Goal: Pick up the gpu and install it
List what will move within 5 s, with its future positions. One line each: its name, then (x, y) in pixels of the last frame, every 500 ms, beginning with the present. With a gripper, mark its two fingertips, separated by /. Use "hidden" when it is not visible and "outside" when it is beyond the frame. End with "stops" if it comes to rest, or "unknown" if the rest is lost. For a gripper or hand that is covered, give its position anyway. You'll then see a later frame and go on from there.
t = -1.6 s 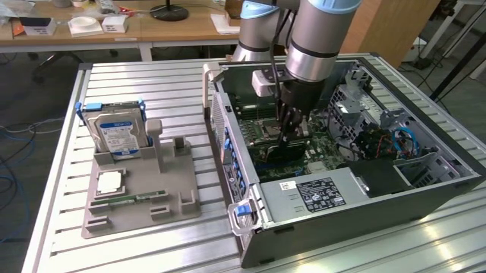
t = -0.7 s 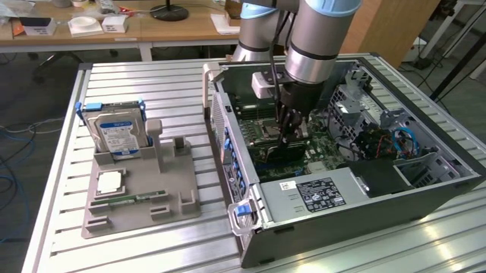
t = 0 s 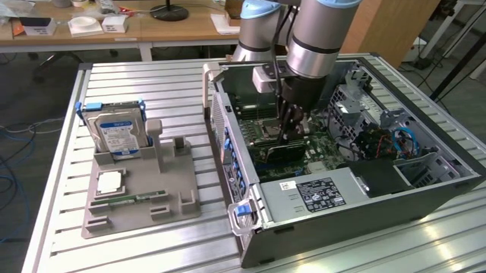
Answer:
gripper: (280, 141)/(280, 141) (279, 141)/(279, 141) (275, 141)/(275, 141) (269, 142)/(269, 142) (266, 142)/(266, 143) (264, 143)/(264, 143) (262, 143)/(263, 143) (259, 143)/(259, 143) (257, 142)/(257, 142) (254, 142)/(254, 142) (250, 142)/(251, 143)

